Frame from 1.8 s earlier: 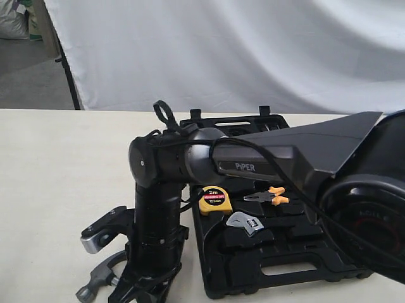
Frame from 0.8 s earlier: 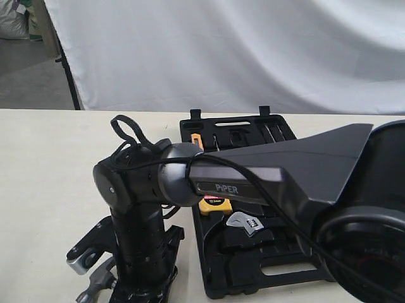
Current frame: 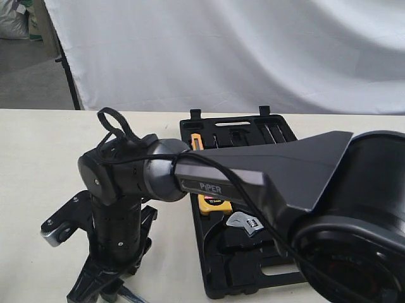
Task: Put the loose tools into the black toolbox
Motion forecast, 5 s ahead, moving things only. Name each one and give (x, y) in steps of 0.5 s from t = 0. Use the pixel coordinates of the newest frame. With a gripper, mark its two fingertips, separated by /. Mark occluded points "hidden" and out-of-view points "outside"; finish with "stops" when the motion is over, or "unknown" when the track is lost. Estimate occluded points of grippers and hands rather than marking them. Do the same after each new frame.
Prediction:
claw hammer with black handle: (146, 302) (146, 302) (149, 300) (151, 300) (160, 294) (215, 252) (281, 218) (292, 233) (286, 235) (285, 237) (280, 242)
robot's right gripper: (106, 301)/(128, 271) (103, 300)/(125, 271) (102, 301)/(125, 272) (115, 300)/(123, 287) outside/(134, 294) (137, 240)/(142, 226) (220, 211)/(222, 199) (246, 239)/(245, 227) (239, 242)/(237, 230) (239, 244)/(237, 233) (240, 259)/(237, 247)

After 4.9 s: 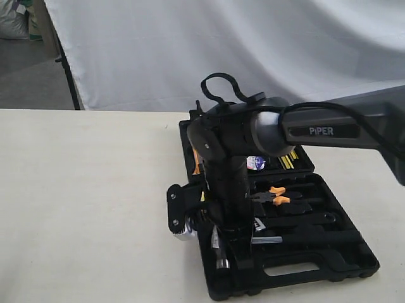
claw hammer with black handle: (285, 240) (264, 249) (252, 255) (246, 251) (241, 254) (240, 256) (240, 256) (240, 256) (240, 256) (249, 274) (249, 273)
open black toolbox: (270, 206) (259, 214) (252, 218) (248, 222) (246, 225) stops
robot's right gripper: (241, 251)/(238, 239) (220, 270)/(216, 258) (199, 280)/(196, 266) (193, 284)/(188, 249) (185, 283)/(184, 238) (200, 261)/(201, 245) (195, 250)/(195, 250) (197, 259)/(197, 259) (189, 250)/(189, 250) (207, 269)/(207, 269) (213, 245)/(213, 245)

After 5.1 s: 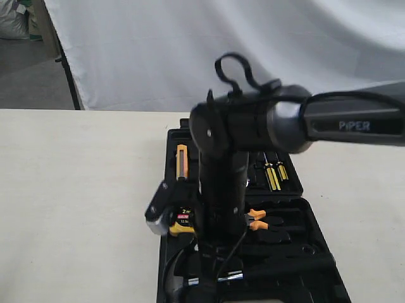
robot's right gripper: (219, 268)/(219, 268) (235, 281)/(235, 281) (221, 176)/(221, 176) (219, 172)/(219, 172) (241, 148)/(241, 148) (286, 226)/(286, 226) (309, 272)/(309, 272) (351, 277)/(351, 277) outside outside outside

